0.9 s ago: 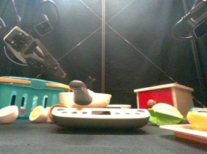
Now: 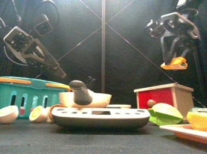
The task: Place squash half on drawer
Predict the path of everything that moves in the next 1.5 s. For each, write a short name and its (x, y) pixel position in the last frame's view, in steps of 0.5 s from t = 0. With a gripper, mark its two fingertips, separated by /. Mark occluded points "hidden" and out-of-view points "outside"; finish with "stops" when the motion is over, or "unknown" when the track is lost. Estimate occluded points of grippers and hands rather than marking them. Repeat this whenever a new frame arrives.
orange squash half: (175, 64) (170, 77) (167, 85) (167, 86)
right gripper: (167, 65)/(178, 63) (163, 79)/(175, 78) (160, 86)/(173, 86) (158, 86)/(174, 86)

